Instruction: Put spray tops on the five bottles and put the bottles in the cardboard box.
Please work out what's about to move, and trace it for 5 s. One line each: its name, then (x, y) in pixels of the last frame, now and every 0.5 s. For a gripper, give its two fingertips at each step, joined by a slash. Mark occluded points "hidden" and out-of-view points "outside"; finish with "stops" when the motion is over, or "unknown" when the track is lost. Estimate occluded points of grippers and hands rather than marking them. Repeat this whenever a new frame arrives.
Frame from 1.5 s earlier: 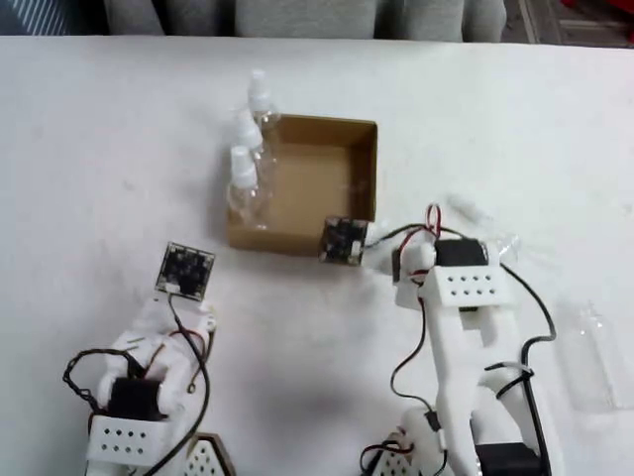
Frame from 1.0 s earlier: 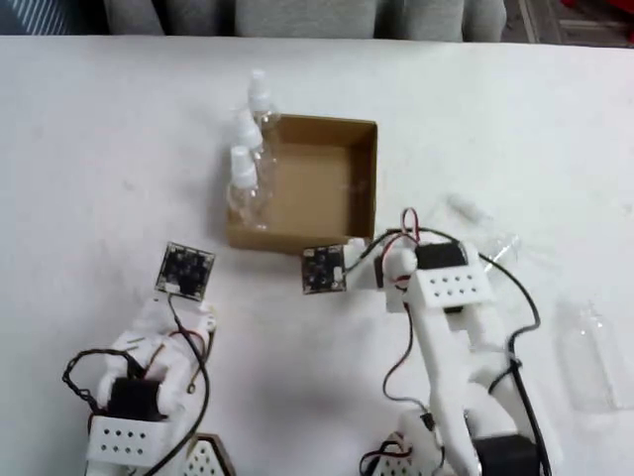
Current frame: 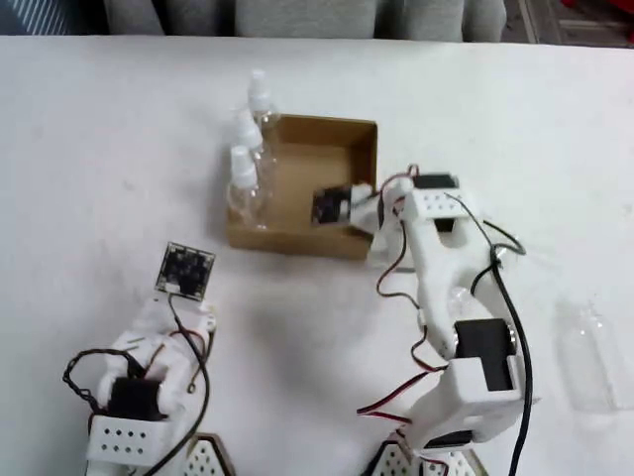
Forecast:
left gripper: (178, 327)/(192, 329) (178, 327)/(192, 329) (178, 327)/(192, 329) (178, 327)/(192, 329) (178, 327)/(192, 329) (197, 307)/(209, 308) (256, 290)/(266, 293) (297, 292)/(316, 294) (331, 298)/(362, 298) (365, 303)/(408, 302) (365, 291)/(402, 288)
right gripper: (394, 256)/(394, 238) (400, 261)/(409, 249) (407, 266)/(423, 260) (395, 277)/(415, 273) (386, 284)/(411, 278) (441, 287)/(469, 286) (475, 322)/(500, 327) (478, 331)/(503, 337) stops

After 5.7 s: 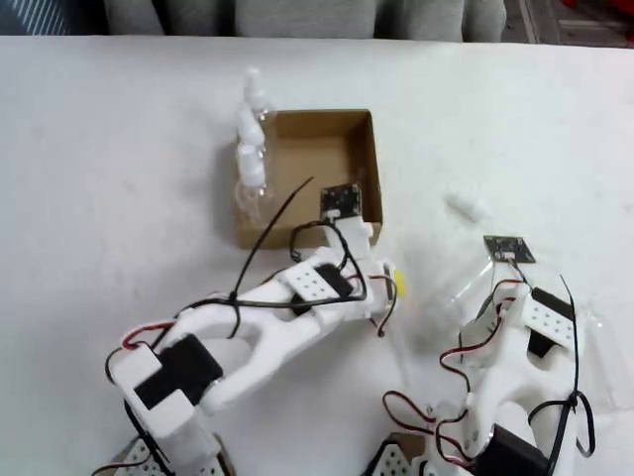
clear plastic bottle: (255, 201) (255, 201) (255, 201) (255, 201) (255, 201) (255, 200) (263, 193) (283, 191) (297, 191) stops
white spray top: (253, 180) (253, 180) (253, 180) (253, 180) (253, 180) (254, 179) (265, 170) (294, 166) (317, 168) stops
white spray top: (390, 317) (382, 320) (350, 326) (280, 337) (244, 342) (242, 340) (243, 338) (244, 338) (240, 338) (225, 338) (178, 325)
left gripper: (369, 288)/(400, 285) (367, 291)/(390, 290) (341, 296)/(360, 297) (279, 305)/(299, 308) (249, 307)/(276, 310) (246, 299)/(272, 302) (247, 296)/(273, 300) (250, 297)/(274, 301) (248, 297)/(272, 301) (233, 297)/(256, 301) (177, 280)/(199, 281)
right gripper: (473, 330)/(497, 336) (473, 330)/(497, 336) (473, 331)/(497, 337) (473, 332)/(497, 338) (473, 332)/(497, 338) (473, 332)/(497, 338) (473, 332)/(497, 338) (479, 331)/(504, 338) (514, 325)/(540, 335) (585, 332)/(608, 348) outside

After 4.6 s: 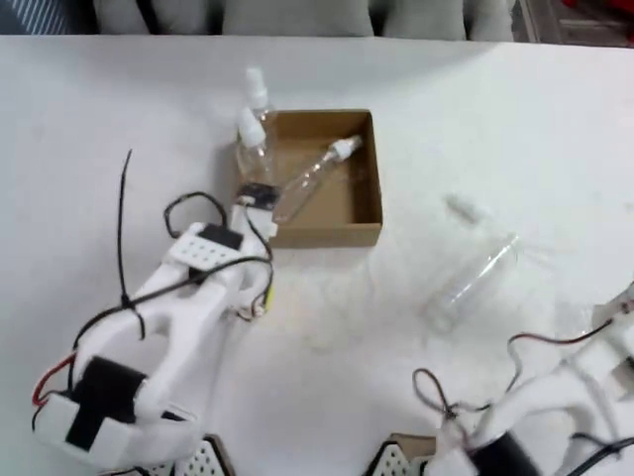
white spray top: (222, 338) (167, 322) (145, 319) (145, 325) stops
left gripper: (230, 297)/(253, 300) (163, 276)/(186, 276) (135, 272)/(158, 270) (131, 279)/(154, 278) stops
right gripper: (601, 334)/(623, 352) outside outside (489, 230)/(517, 233) (437, 210)/(466, 210) (373, 185)/(403, 180) (356, 188)/(388, 180) (351, 195)/(381, 184) (349, 199)/(377, 186) (355, 188)/(381, 178) (311, 169)/(353, 161)

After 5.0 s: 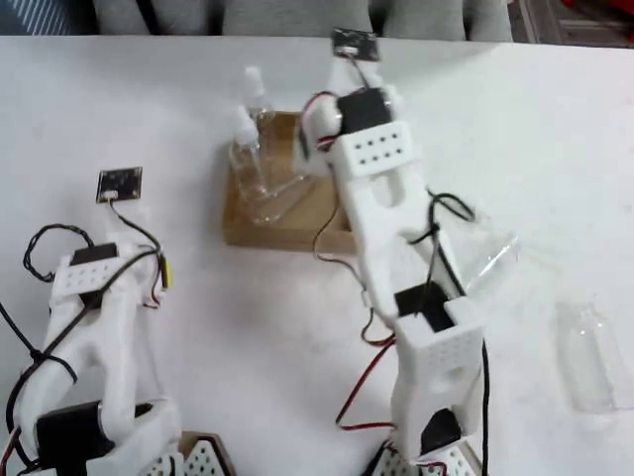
clear plastic bottle: (287, 193) (287, 193) (287, 193) (287, 193) (297, 196) (313, 195) (322, 194) (328, 194) (346, 220) (363, 258) (364, 301)
white spray top: (316, 175) hidden hidden hidden hidden hidden hidden hidden hidden (369, 146) (352, 168)
right gripper: (311, 169)/(353, 161) (291, 171)/(335, 168) (287, 177)/(328, 181) (287, 179)/(328, 185) (290, 185)/(325, 196) (302, 185)/(337, 197) (308, 179)/(345, 189) (313, 175)/(351, 184) (328, 209)/(368, 210) (344, 268)/(384, 263) (345, 312)/(385, 302)

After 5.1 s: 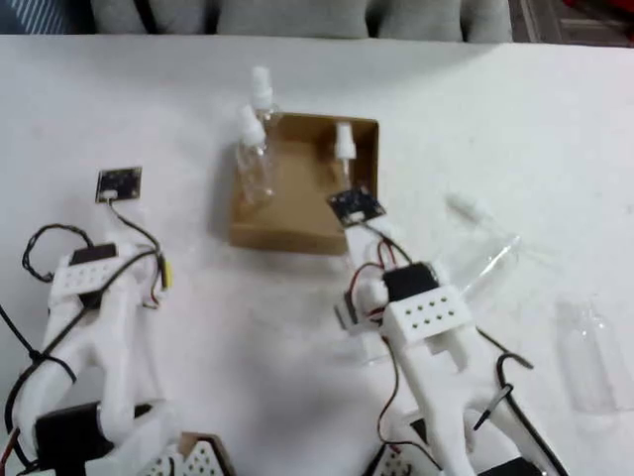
clear plastic bottle: (364, 309) (348, 305) (349, 305) stops
white spray top: (348, 174) (348, 174) hidden hidden hidden (349, 175) (350, 175) (367, 169) (383, 164) hidden hidden
clear plastic bottle: (473, 283) (473, 283) (473, 283) (473, 283) (473, 283) (473, 283) (473, 283) (473, 283) (473, 283) hidden (489, 272)
right gripper: (345, 319)/(384, 309) (324, 329)/(369, 310) (324, 278)/(367, 263) (325, 227)/(365, 215) (325, 184)/(363, 175) (328, 173)/(360, 165) (333, 164)/(357, 158) (352, 155)/(375, 151) (384, 179)/(408, 174) (421, 253)/(445, 246) (433, 300)/(459, 292)

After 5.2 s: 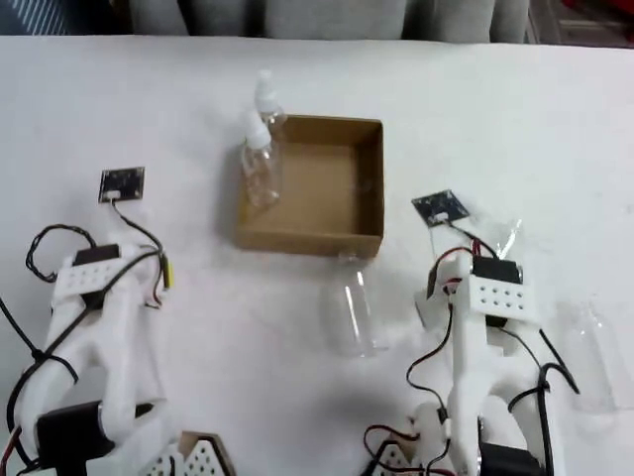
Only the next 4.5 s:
clear plastic bottle: (593, 357) (593, 357) (593, 357) (593, 357) hidden hidden hidden hidden hidden (402, 147)
left gripper: (133, 282)/(156, 281) (133, 282)/(156, 281) (133, 282)/(156, 281) (133, 282)/(156, 281) (133, 282)/(156, 281) (133, 282)/(156, 281) (133, 282)/(156, 281) (133, 282)/(156, 281) (121, 252)/(145, 251) (103, 204)/(127, 201)
right gripper: (431, 312)/(459, 303) (492, 315)/(529, 313) (560, 337)/(603, 327) (563, 346)/(610, 334) (567, 353)/(613, 341) (572, 354)/(615, 343) (583, 342)/(625, 334) (572, 314)/(614, 310) (503, 248)/(550, 241) (407, 162)/(460, 145)

